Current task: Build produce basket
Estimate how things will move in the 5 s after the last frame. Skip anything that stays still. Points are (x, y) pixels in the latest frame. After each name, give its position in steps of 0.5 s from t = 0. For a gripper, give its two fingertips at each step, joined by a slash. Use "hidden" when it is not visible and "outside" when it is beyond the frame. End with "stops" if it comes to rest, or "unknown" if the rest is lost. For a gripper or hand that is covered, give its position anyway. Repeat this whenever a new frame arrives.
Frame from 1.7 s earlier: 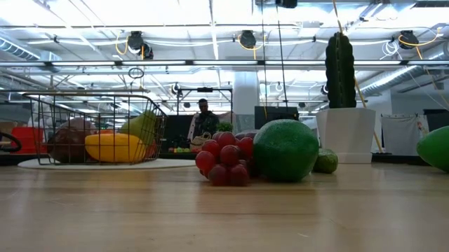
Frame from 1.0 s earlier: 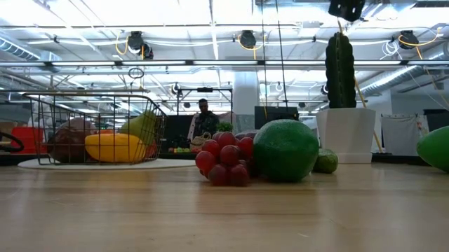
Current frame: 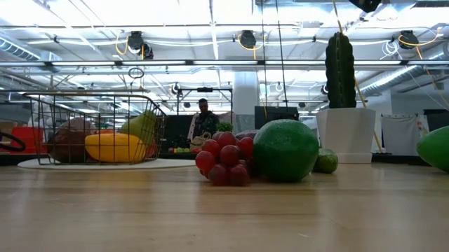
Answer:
green pear: hidden hidden hidden hidden hidden hidden hidden (162, 49) (124, 75) (108, 94) (107, 124)
robot's left gripper: outside outside outside outside outside outside outside (183, 17)/(183, 16) (142, 65)/(142, 65) (129, 84)/(129, 84) (125, 95)/(128, 97)
robot's right gripper: outside outside outside outside/(307, 1) outside/(309, 0) outside/(305, 6) outside/(305, 4) outside outside/(315, 0) outside/(307, 12) outside

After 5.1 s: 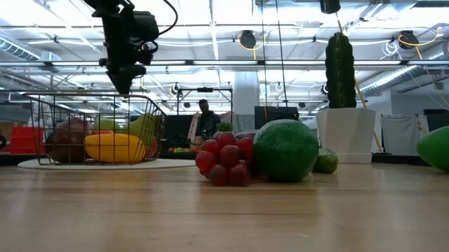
robot's left gripper: (125, 96)/(128, 97) (146, 85)/(150, 82) (173, 55)/(178, 49) (209, 53)/(216, 46) (252, 96)/(262, 90) (229, 117)/(259, 105) (223, 130)/(262, 119) (225, 143)/(262, 134) (227, 150)/(261, 142) (226, 153)/(261, 148) (226, 155)/(256, 151)
robot's right gripper: outside outside/(282, 8) outside/(294, 26) outside/(306, 28) outside/(331, 13) outside/(347, 5) outside/(338, 11) outside/(326, 13) stops

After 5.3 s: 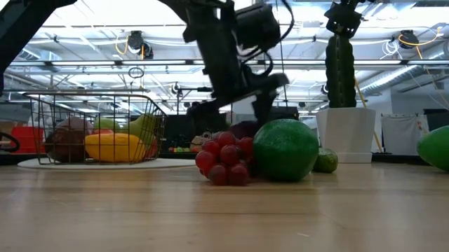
dark reddish-brown oval fruit: (250, 141) (258, 75) hidden hidden hidden hidden hidden hidden hidden hidden hidden
robot's left gripper: (235, 146)/(269, 137) (256, 88)/(287, 71) (246, 21)/outside outside outside outside outside outside outside outside outside
robot's right gripper: outside/(326, 14) outside/(334, 19) outside/(336, 21) outside/(306, 19) outside/(294, 15) outside/(290, 25) outside/(288, 24) stops

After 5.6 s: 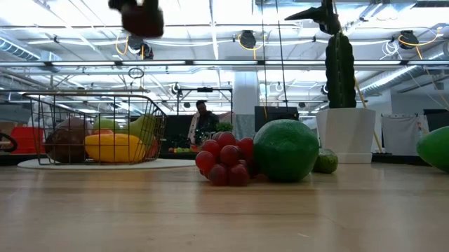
dark reddish-brown oval fruit: (143, 21) (114, 81) (125, 95) (121, 120) stops
robot's left gripper: (138, 39)/(153, 26) (113, 91)/(122, 89) (122, 102)/(134, 100) (116, 89)/(136, 81) (167, 38)/(184, 20) (168, 33)/(184, 15) (169, 31)/(183, 15) (170, 29)/(183, 12) (170, 20)/(182, 0) (168, 13)/outside (168, 10)/outside
robot's right gripper: outside/(285, 18) outside/(282, 7) outside/(258, 0) outside/(290, 10) (358, 5)/(368, 38) (385, 24)/(415, 49) (444, 39)/outside outside outside outside outside

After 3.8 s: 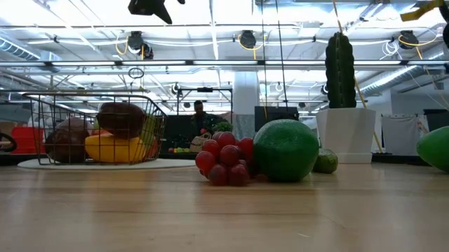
yellow banana: hidden hidden hidden hidden (353, 25) (291, 8) hidden hidden hidden (286, 1) (286, 2)
robot's left gripper: (170, 23)/(183, 4) (169, 16)/outside (167, 10)/outside (176, 8)/outside (187, 15)/outside (186, 21)/(201, 2) (186, 20)/(201, 1) (186, 23)/(201, 5) (186, 23)/(201, 5) (199, 16)/outside (207, 10)/outside

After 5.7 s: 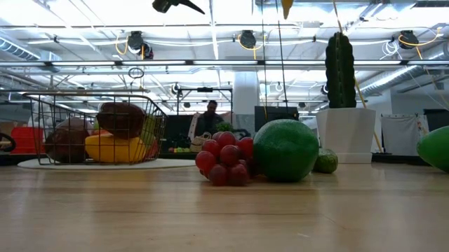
yellow banana: (287, 2) (293, 4) (292, 3) (281, 1) hidden hidden hidden hidden hidden (159, 18) (124, 48)
robot's left gripper: (205, 13)/outside (205, 12)/outside outside outside outside outside outside outside outside (189, 20)/(195, 8) (145, 57)/(154, 54)
robot's right gripper: outside outside/(288, 1) outside outside outside outside outside outside outside outside outside/(290, 8)

